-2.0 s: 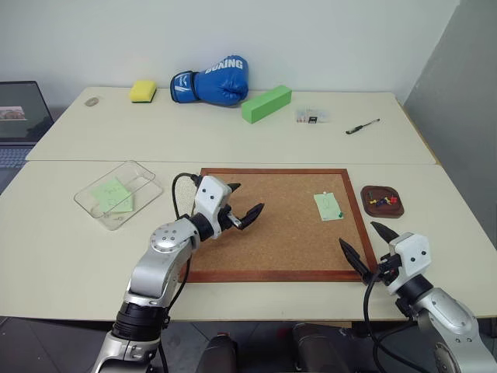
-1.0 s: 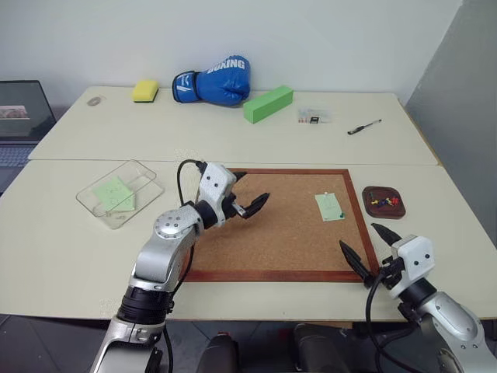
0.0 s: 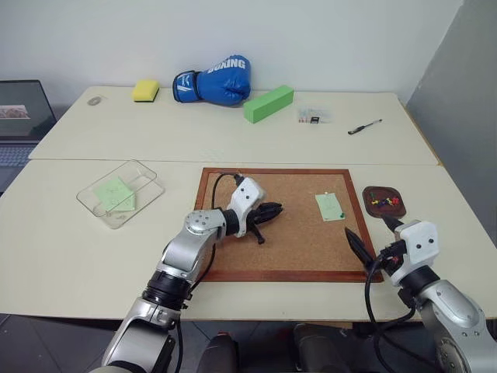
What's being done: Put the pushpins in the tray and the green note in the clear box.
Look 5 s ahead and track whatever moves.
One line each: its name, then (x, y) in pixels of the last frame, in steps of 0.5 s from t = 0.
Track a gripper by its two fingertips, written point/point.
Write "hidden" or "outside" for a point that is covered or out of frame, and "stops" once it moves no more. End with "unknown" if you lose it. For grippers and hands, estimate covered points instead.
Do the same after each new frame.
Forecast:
left gripper: (281, 204)/(283, 209) (287, 213)/(287, 215) (287, 211)/(287, 214) (284, 212)/(285, 215) (284, 213)/(285, 216) (284, 215)/(284, 217) stops
right gripper: (345, 228)/(382, 216) (342, 206)/(374, 198) (325, 194)/(350, 189) (320, 196)/(337, 192) (323, 191)/(328, 190) (333, 184)/(337, 182) (381, 173)/(385, 171) (391, 192)/(395, 191) (383, 199)/(386, 197) (377, 203)/(381, 200) (375, 204)/(381, 199)

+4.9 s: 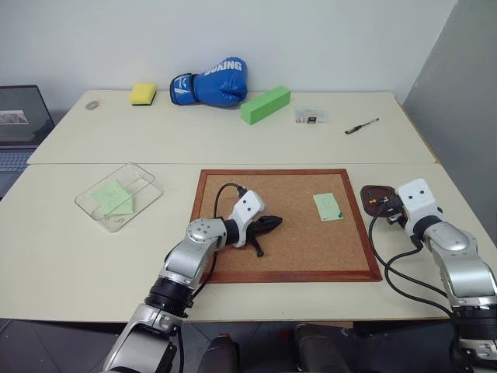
right gripper: (377, 204)/(382, 199) (370, 204)/(377, 200) (372, 201)/(384, 195) (331, 215)/(342, 209) (334, 214)/(342, 210) (335, 210)/(339, 208) (336, 213)/(343, 210) (337, 215)/(347, 212) (336, 214)/(341, 212) (341, 206)/(344, 203) (366, 201)/(369, 199)

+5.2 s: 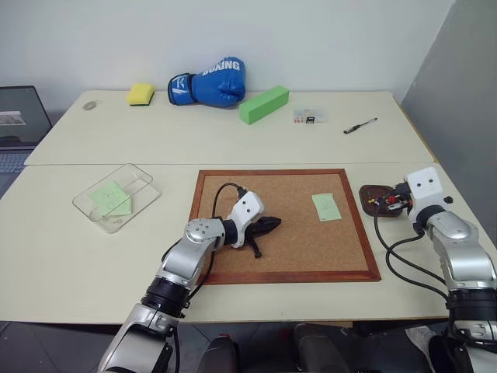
green paper note: (326, 207) (327, 207) (327, 207) (326, 207) (325, 207) (325, 202) (322, 190) (320, 179) (317, 174) (313, 166) (309, 163)
white pushpin: (370, 201) hidden hidden hidden hidden hidden hidden (317, 187) (313, 180) (308, 178) (303, 178)
left gripper: (280, 219)/(281, 221) (280, 219)/(281, 221) (280, 220)/(281, 222) (280, 220)/(281, 222) (280, 219)/(280, 221) (276, 216)/(277, 220) (267, 209)/(270, 216) (262, 199)/(269, 207) (278, 181)/(292, 187) (307, 174)/(309, 178) (312, 165)/(313, 168)
right gripper: (377, 200)/(381, 197) (374, 192)/(380, 188) (369, 183)/(384, 176) (348, 191)/(366, 182) (316, 216)/(328, 209) (317, 214)/(324, 209) (315, 201)/(320, 197) (313, 189)/(316, 186) (309, 182)/(312, 179) (305, 179)/(307, 175) (300, 179)/(302, 175)

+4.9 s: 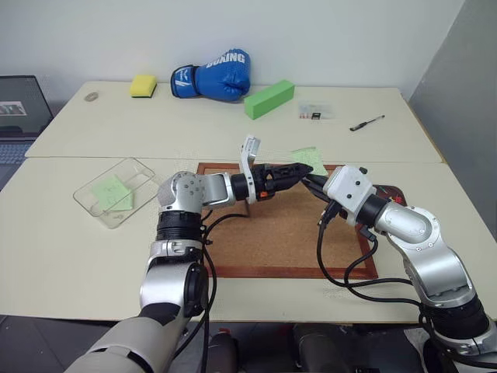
green paper note: (310, 163) (305, 165) (304, 170) (301, 169) (293, 173) (292, 177) (292, 181) (270, 172) (176, 145) (131, 169) (121, 185)
white pushpin: (304, 178) (301, 179) (301, 178) (299, 174) (354, 178) hidden hidden (370, 200) hidden hidden hidden
left gripper: (311, 166)/(313, 169) (312, 163)/(313, 165) (308, 167)/(310, 169) (305, 163)/(307, 166) (296, 166)/(297, 169) (296, 171)/(297, 173) (296, 175)/(297, 178) (273, 166)/(275, 168) (182, 139)/(183, 142) (136, 163)/(137, 165) (109, 168)/(128, 171)
right gripper: (301, 179)/(304, 175) (297, 179)/(298, 175) (297, 179)/(300, 174) (295, 176)/(299, 171) (350, 180)/(353, 176) (360, 186)/(363, 181) (370, 192)/(374, 186) (361, 178)/(377, 166) (279, 180)/(288, 161) (252, 190)/(260, 170) (245, 198)/(252, 179)

